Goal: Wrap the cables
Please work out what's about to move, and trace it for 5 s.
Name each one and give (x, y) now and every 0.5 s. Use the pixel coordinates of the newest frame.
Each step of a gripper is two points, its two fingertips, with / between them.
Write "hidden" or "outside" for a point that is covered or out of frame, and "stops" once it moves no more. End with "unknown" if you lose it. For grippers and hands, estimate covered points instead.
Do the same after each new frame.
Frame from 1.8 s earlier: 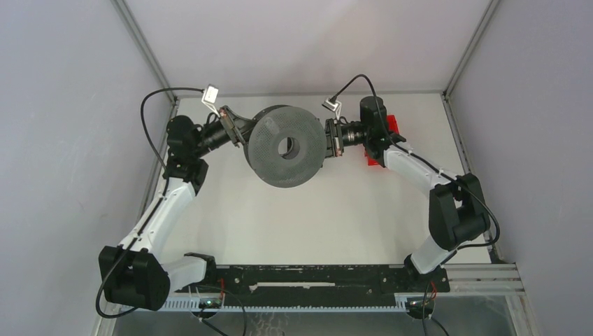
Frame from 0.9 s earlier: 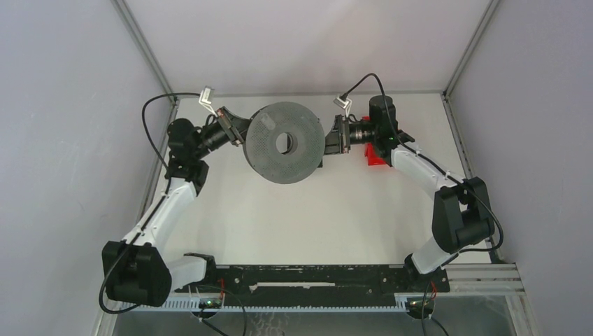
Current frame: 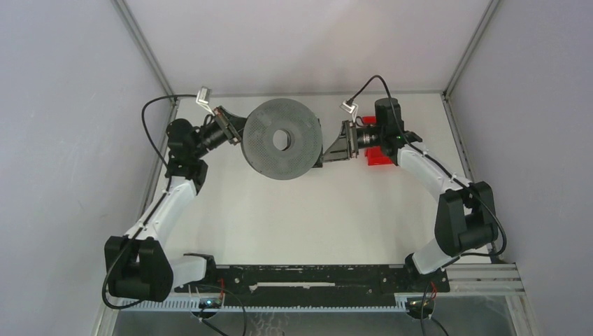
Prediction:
dark gray spool: (282, 139) (283, 146) (309, 174) (322, 186) (335, 198) (335, 201) (333, 202) (339, 208) (349, 216) stops
thin green cable: hidden hidden (324, 142) (335, 154) (346, 167) (347, 169) (345, 169) (342, 171) (336, 174) (325, 174) (325, 175)
robot's left gripper: (264, 122)/(264, 122) (266, 132)/(266, 132) (296, 159)/(296, 159) (312, 179)/(312, 179) (327, 183)/(327, 183) (328, 186)/(328, 186) (326, 190)/(329, 188) (319, 193)/(324, 191) (313, 194)/(319, 193) (309, 186)/(316, 187) (305, 174)/(313, 177)
robot's right gripper: (321, 158)/(322, 157) (347, 148)/(350, 147) (359, 156)/(364, 155) (360, 160)/(366, 158) (361, 161)/(367, 159) (361, 161)/(367, 159) (360, 162)/(366, 160) (360, 163)/(366, 162) (351, 167)/(358, 164) (348, 165)/(356, 161) (339, 170)/(346, 163)

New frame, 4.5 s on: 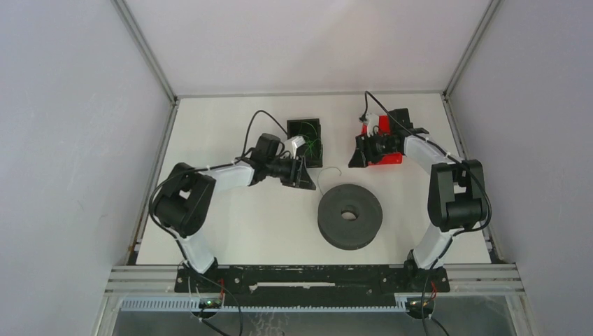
thin green cable: (325, 174) (325, 175) (324, 175) (323, 176) (324, 175) (349, 171) (381, 189) (384, 211) (379, 210) hidden hidden
robot's left gripper: (309, 187)/(316, 188) (305, 174)/(313, 177) (298, 167)/(307, 172) (287, 160)/(296, 164) (286, 159)/(295, 162) (286, 157)/(295, 161) (284, 160)/(293, 165) (284, 156)/(293, 161) (283, 155)/(293, 160) (294, 159)/(303, 168) (319, 189)/(318, 217)
robot's right gripper: (349, 165)/(356, 161) (339, 170)/(347, 163) (331, 166)/(336, 156) (327, 174)/(329, 162) (329, 170)/(329, 170) (355, 170)/(355, 170) (385, 192)/(385, 192) (382, 211)/(382, 211) (378, 212)/(378, 212) (369, 207)/(369, 207) (366, 216)/(366, 216)

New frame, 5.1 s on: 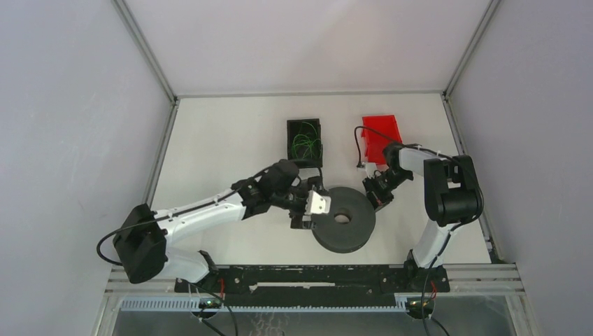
dark gray spool: (343, 219) (341, 219) (345, 210) (346, 199) (345, 192) (344, 190) stops
robot's left gripper: (322, 196)/(318, 224) (323, 209)/(315, 236) (325, 209)/(323, 231) (330, 203)/(334, 222) (333, 200)/(341, 216) (335, 199)/(346, 221) (335, 198)/(344, 222) (331, 192)/(340, 216) (291, 163)/(305, 182) (278, 198)/(291, 206) (293, 197)/(295, 198)
robot's right gripper: (366, 216)/(366, 216) (363, 215)/(363, 215) (364, 206)/(364, 206) (368, 206)/(368, 206) (365, 203)/(365, 203) (364, 199)/(364, 199) (363, 197)/(365, 198) (365, 196)/(368, 197) (382, 185)/(386, 186) (387, 180)/(391, 181) (385, 180)/(389, 181)

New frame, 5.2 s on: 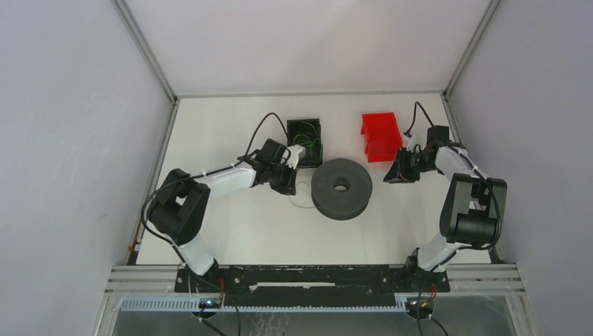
thin green cable: (298, 198) (305, 180) (312, 163) (323, 151) (335, 147) (344, 149) (352, 156) (355, 160) (356, 161) (358, 162) (359, 167)
robot's left gripper: (295, 193)/(295, 193) (304, 167)/(304, 167) (310, 154)/(310, 154) (324, 150)/(324, 150) (335, 148)/(335, 148) (346, 152)/(346, 152) (351, 156)/(351, 156) (353, 159)/(353, 159) (354, 160)/(354, 160) (353, 157)/(355, 160) (343, 149)/(348, 157)
robot's right gripper: (385, 180)/(388, 181) (375, 176)/(381, 178) (361, 176)/(370, 174) (358, 179)/(369, 176) (356, 179)/(366, 175) (358, 176)/(367, 172) (365, 154)/(373, 150) (361, 157)/(366, 150) (363, 157)/(365, 154) (365, 160)/(365, 160) (373, 173)/(373, 173)

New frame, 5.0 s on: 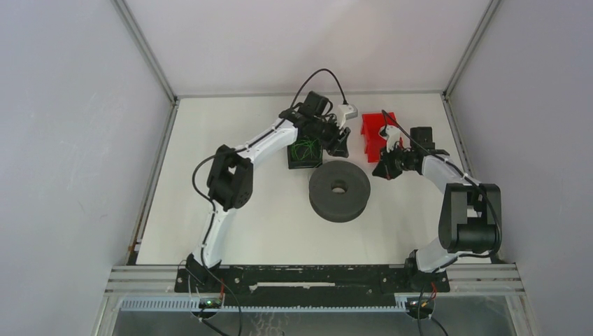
thin green cable: (359, 167) hidden hidden hidden hidden hidden (311, 190) (306, 192) (300, 197) stops
robot's left gripper: (344, 148)/(349, 156) (304, 159)/(311, 169) (302, 168)/(316, 172) (298, 169)/(307, 171) (305, 175)/(311, 177) (312, 177)/(314, 177) (316, 181)/(320, 182) (300, 170)/(307, 172) (280, 173)/(290, 177) (275, 178)/(285, 183) (296, 196)/(302, 198)
robot's right gripper: (372, 173)/(372, 173) (366, 173)/(373, 170) (358, 177)/(367, 172) stops

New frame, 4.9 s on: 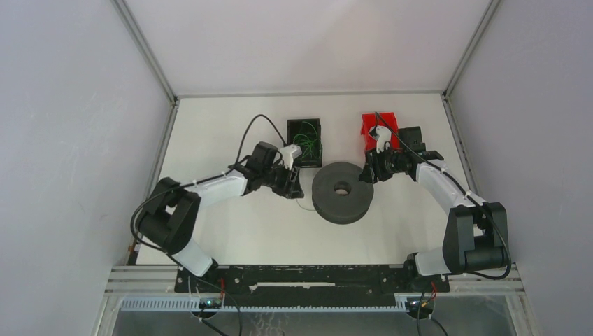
thin green cable: (301, 200) (301, 196) (315, 164) (330, 147) (342, 144) (344, 147) (344, 148) (350, 150) (364, 158) (374, 179) (373, 193)
robot's left gripper: (296, 191)/(303, 195) (301, 192)/(301, 192) (314, 159)/(314, 159) (330, 150)/(330, 150) (340, 154)/(340, 154) (341, 159)/(341, 159) (341, 160)/(341, 160) (338, 155)/(343, 162) (336, 144)/(344, 154) (318, 153)/(330, 163) (313, 160)/(325, 169)
robot's right gripper: (359, 178)/(366, 175) (361, 178)/(368, 175) (357, 180)/(363, 176) (360, 176)/(367, 172) (354, 150)/(362, 142) (350, 147)/(354, 140) (349, 146)/(349, 146) (359, 146)/(359, 146) (375, 159)/(375, 159) (377, 181)/(377, 181) (368, 199)/(368, 199)

